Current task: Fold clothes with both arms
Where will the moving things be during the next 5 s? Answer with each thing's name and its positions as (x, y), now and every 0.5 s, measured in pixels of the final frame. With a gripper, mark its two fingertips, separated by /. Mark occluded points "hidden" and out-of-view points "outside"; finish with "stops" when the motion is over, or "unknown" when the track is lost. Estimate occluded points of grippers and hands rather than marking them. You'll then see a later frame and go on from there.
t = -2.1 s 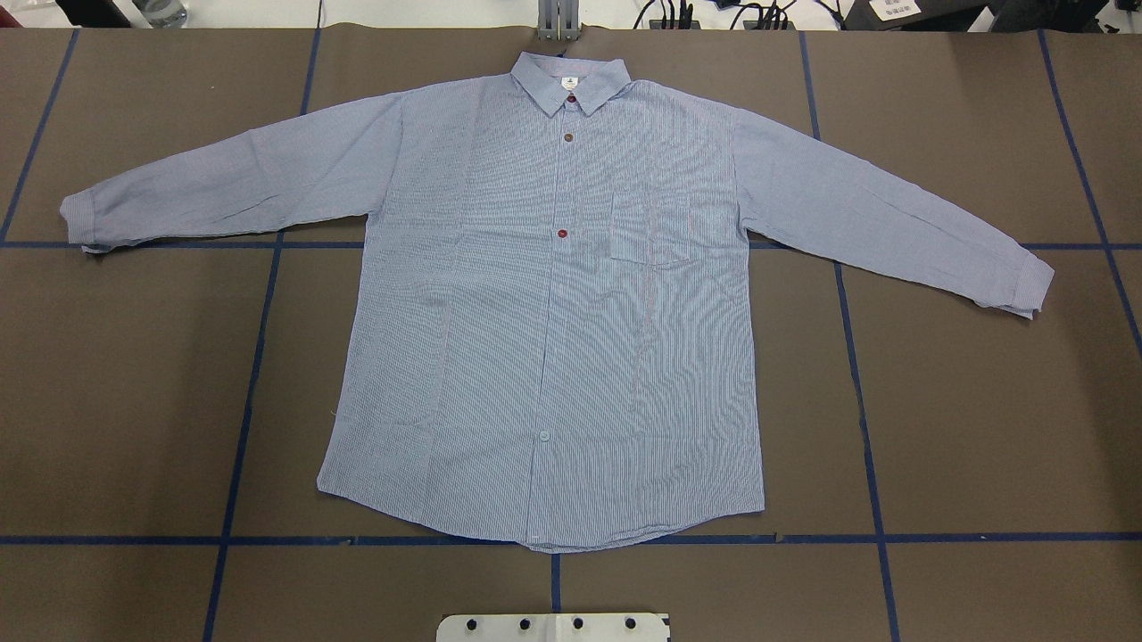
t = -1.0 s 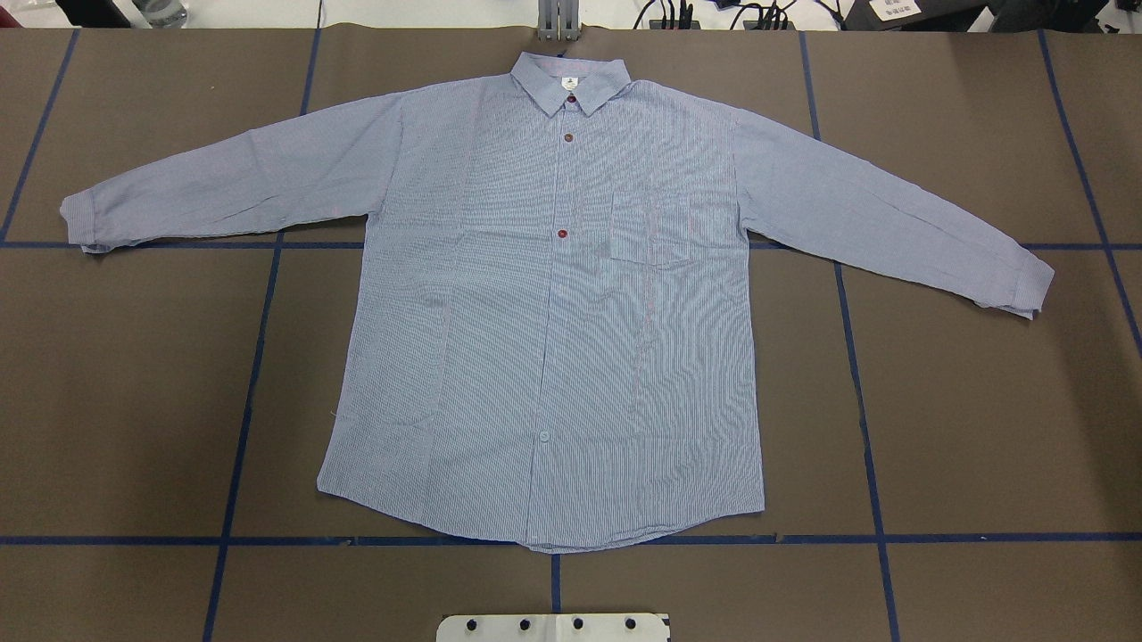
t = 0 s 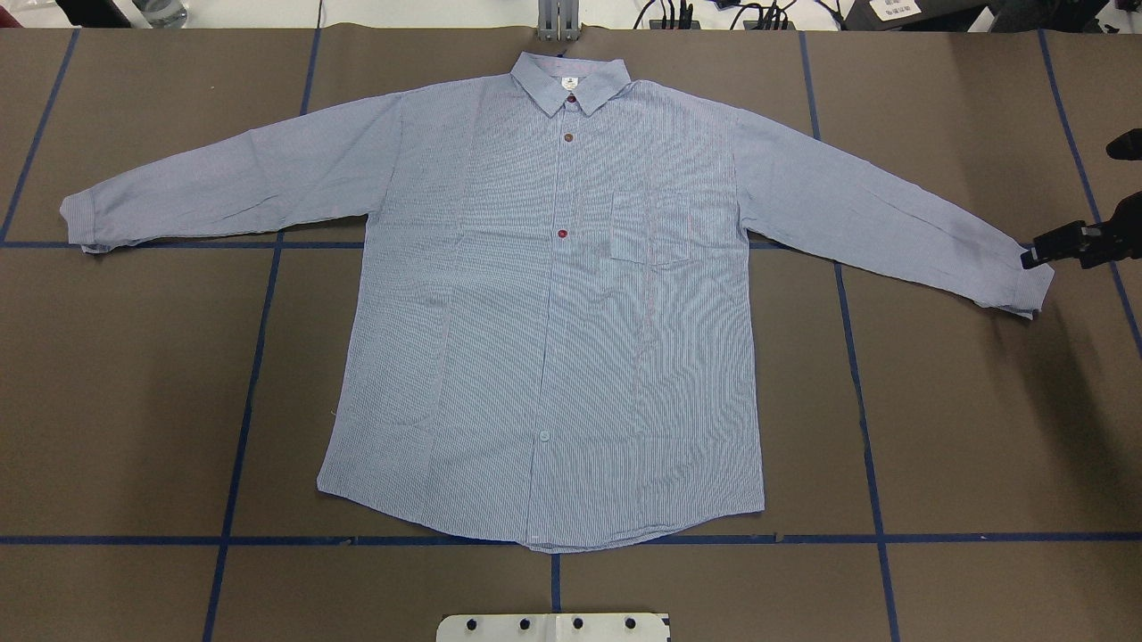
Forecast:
robot's right gripper: (1028, 262)/(1082, 261) (1007, 277)/(1059, 272) (1011, 295)/(1062, 291) (1000, 305)/(1044, 300) (1007, 304)/(1042, 302) (1012, 304)/(1047, 301) (1022, 303)/(1042, 301) (1025, 305)/(1042, 304) (1026, 306)/(1040, 305) (1032, 299)/(1032, 299) (1048, 253)/(1048, 253)

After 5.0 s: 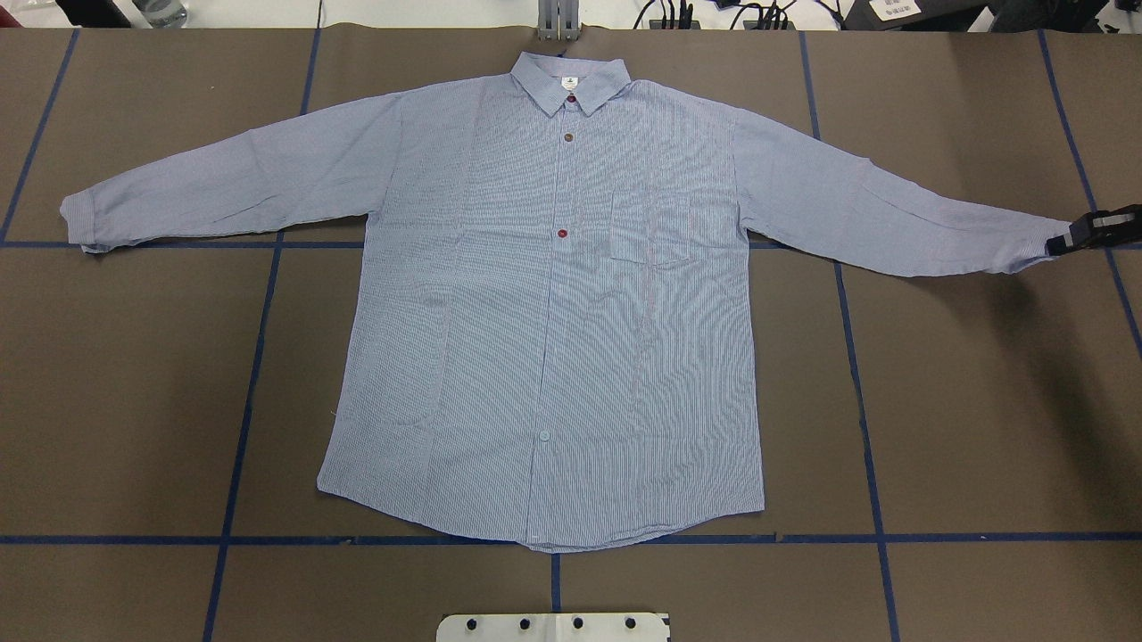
blue striped shirt: (555, 289) (543, 290) (532, 291) (522, 293) stops
robot's right gripper: (1049, 247)/(1049, 247) (999, 134)/(999, 134) (790, 93)/(790, 93) (677, 66)/(677, 66) (606, 61)/(606, 61) (577, 75)/(577, 75) (518, 132)/(518, 131) (478, 168)/(485, 166) (445, 186)/(490, 167) (443, 174)/(506, 157) (511, 164)/(578, 153)

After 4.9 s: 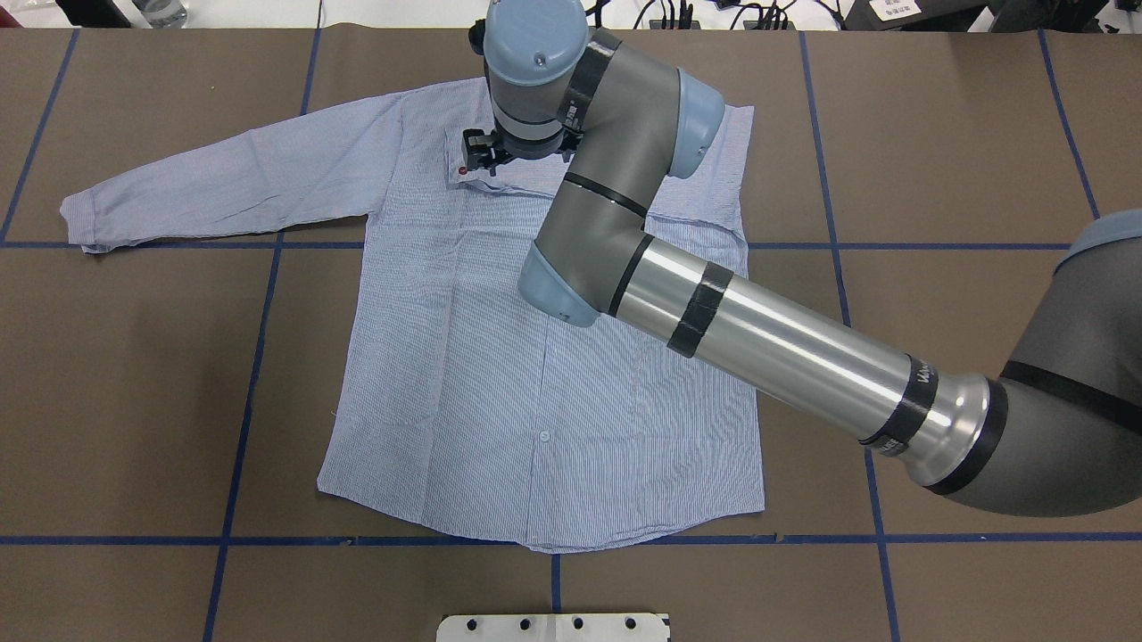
robot's left gripper: outside outside/(0, 170) outside/(44, 172) (18, 191)/(80, 187) (37, 214)/(96, 210) (53, 223)/(102, 221) (58, 225)/(101, 223) (56, 225)/(99, 223) (54, 222)/(97, 220) (55, 221)/(93, 219) (56, 220)/(87, 218)
robot's right gripper: (495, 167)/(561, 155) (599, 139)/(669, 136) (709, 143)/(782, 131) (746, 135)/(820, 126) (752, 141)/(824, 131) stops

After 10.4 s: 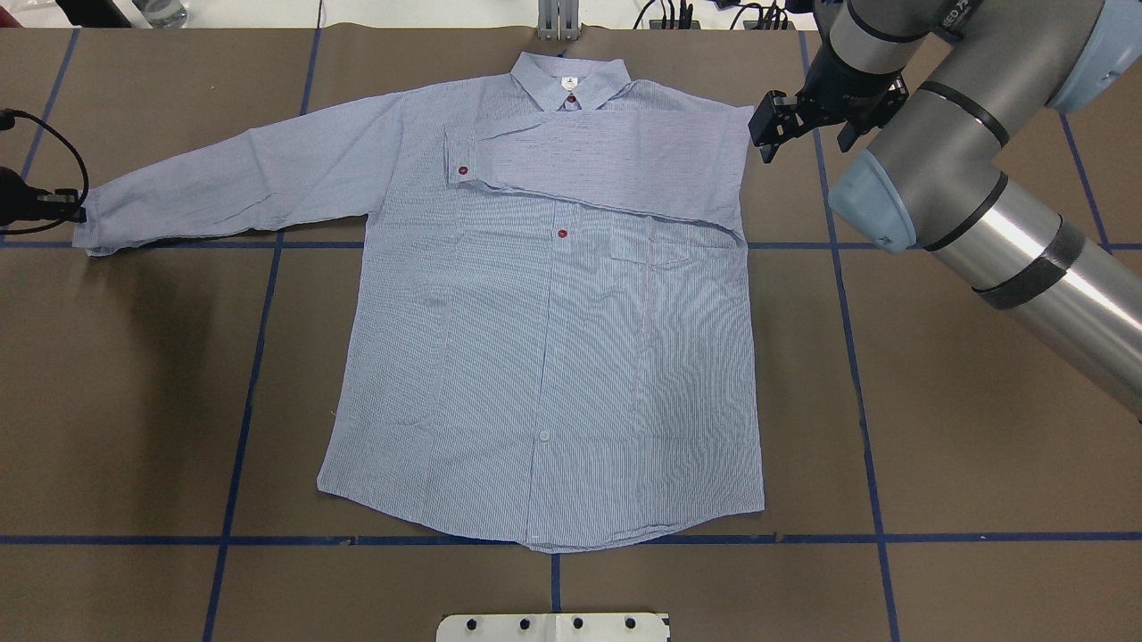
blue striped shirt: (516, 294) (518, 294) (522, 295) (540, 302) (552, 307) stops
robot's left gripper: (82, 214)/(82, 214) (105, 186)/(105, 186) (181, 110)/(181, 110) (359, 81)/(360, 81) (519, 85)/(520, 85) (550, 88)/(551, 88) (565, 86)/(566, 85) (586, 88)/(586, 87) (604, 95)/(605, 95) (611, 113)/(611, 112) (643, 163)/(644, 163)
robot's right gripper: (768, 158)/(839, 147) (806, 161)/(878, 152) (873, 197)/(945, 186) (948, 222)/(1022, 208) (968, 222)/(1042, 208) stops

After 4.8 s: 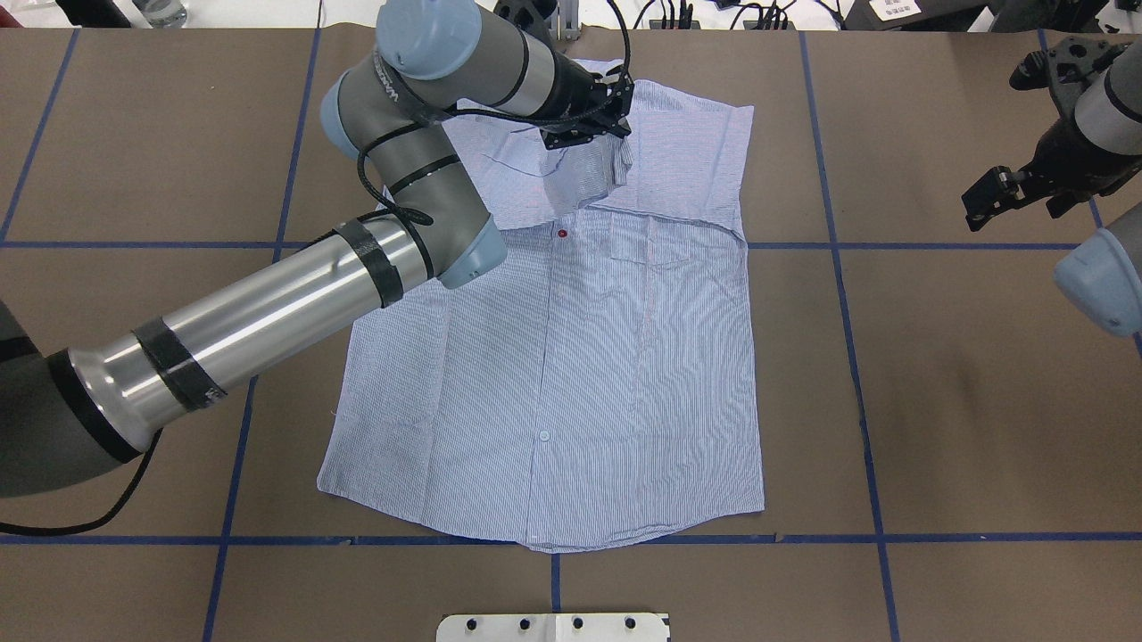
robot's left gripper: (626, 135)/(626, 134) (660, 183)/(661, 183) (667, 194)/(667, 194) (675, 194)/(681, 191) (643, 203)/(696, 174) (540, 219)/(595, 192) (415, 237)/(478, 216) (345, 264)/(409, 245) stops
robot's right gripper: (973, 225)/(1048, 212) (972, 224)/(1047, 211) (970, 223)/(1045, 210) (969, 221)/(1044, 209) (957, 223)/(1030, 211) (899, 236)/(966, 232) (844, 301)/(908, 306) (782, 397)/(847, 403) (739, 465)/(810, 466) (729, 504)/(796, 502) (731, 514)/(794, 511)

